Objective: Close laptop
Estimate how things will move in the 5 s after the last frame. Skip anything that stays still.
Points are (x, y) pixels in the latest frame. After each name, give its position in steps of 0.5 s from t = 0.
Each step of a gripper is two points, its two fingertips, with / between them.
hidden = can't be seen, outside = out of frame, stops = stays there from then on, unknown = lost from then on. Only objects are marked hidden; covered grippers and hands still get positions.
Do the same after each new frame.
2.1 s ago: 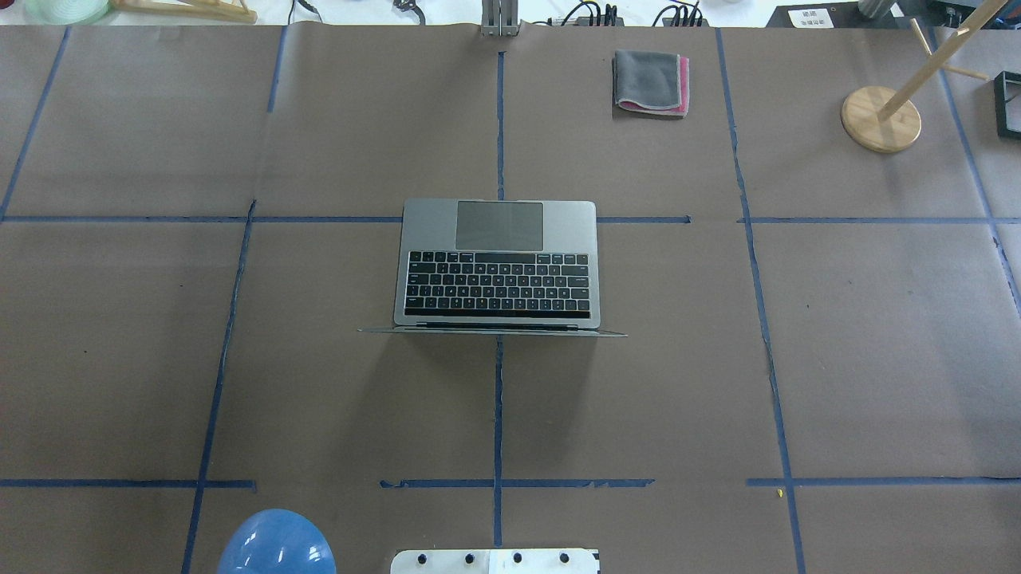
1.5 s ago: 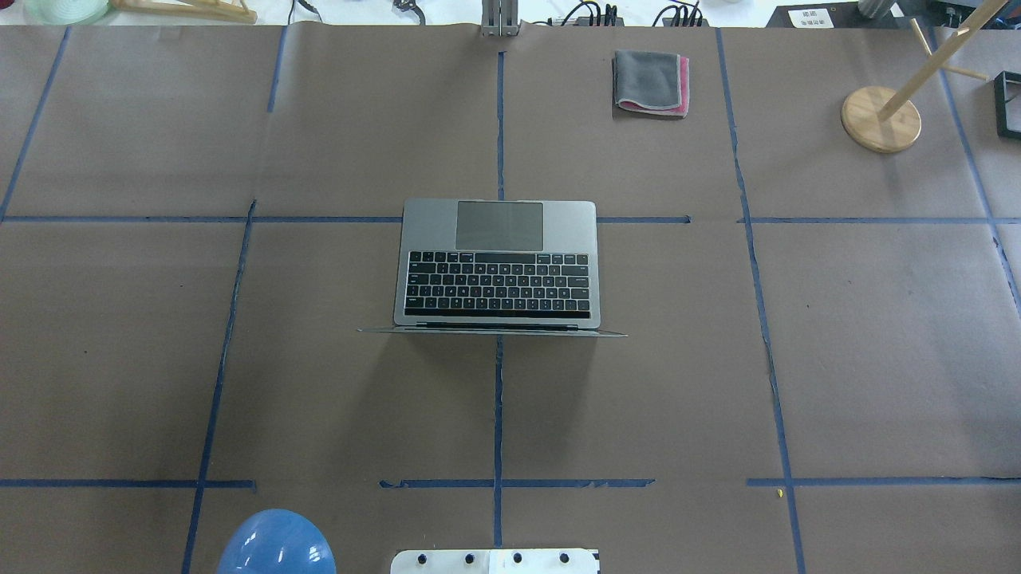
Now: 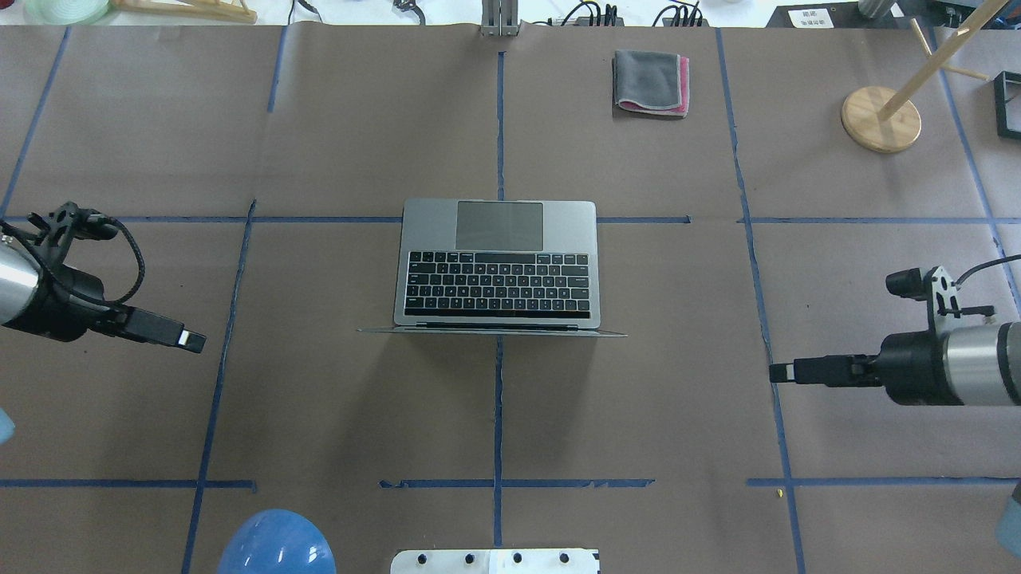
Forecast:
robot's left gripper: (164, 337)/(204, 345) (247, 368)/(287, 374) (341, 385)/(362, 387) (390, 370)/(391, 370) (401, 365)/(401, 365) (402, 365)/(403, 365) (395, 348)/(396, 348) (383, 313)/(384, 313) (387, 290)/(387, 290) (394, 273)/(394, 273) (402, 255)/(402, 255)
robot's right gripper: (768, 375)/(807, 376) (686, 429)/(726, 429) (607, 430)/(629, 432) (573, 420)/(574, 420) (569, 398)/(569, 398) (565, 363)/(565, 363) (572, 338)/(572, 338) (584, 315)/(585, 315) (580, 298)/(581, 298) (586, 276)/(587, 277) (580, 245)/(580, 246)

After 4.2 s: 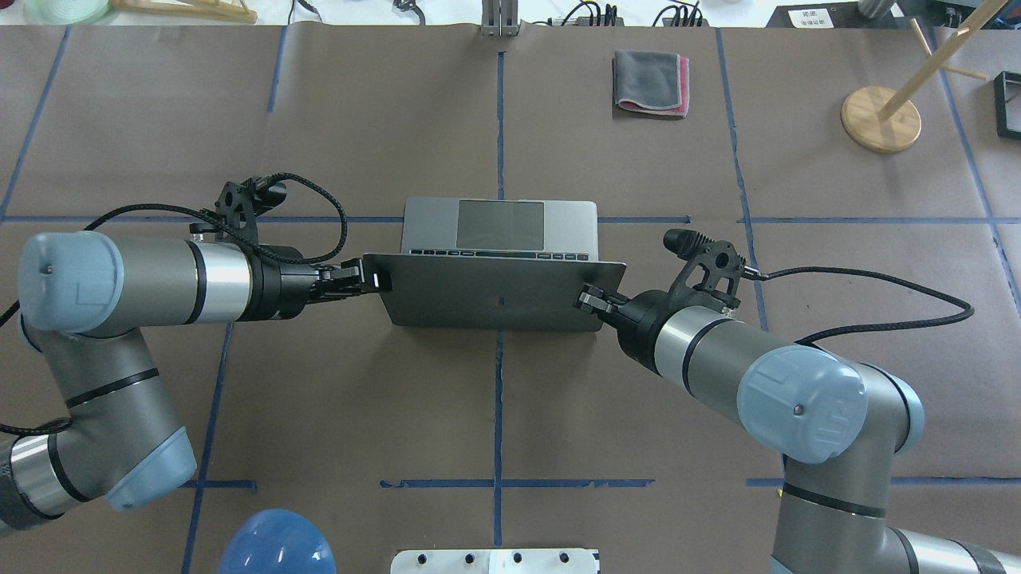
robot's left gripper: (389, 283)/(389, 283) (397, 266)/(397, 266) (405, 251)/(405, 251) (411, 244)/(411, 244) (411, 241)/(411, 241) (400, 236)/(421, 230) (313, 240)/(363, 225) (170, 245)/(231, 247) outside/(16, 232) outside outside
robot's right gripper: (582, 292)/(583, 292) (582, 262)/(582, 262) (578, 236)/(578, 236) (576, 229)/(576, 229) (577, 235)/(577, 235) (564, 233)/(582, 241) (583, 233)/(639, 248) (693, 239)/(757, 239) (879, 239)/(942, 224) outside outside

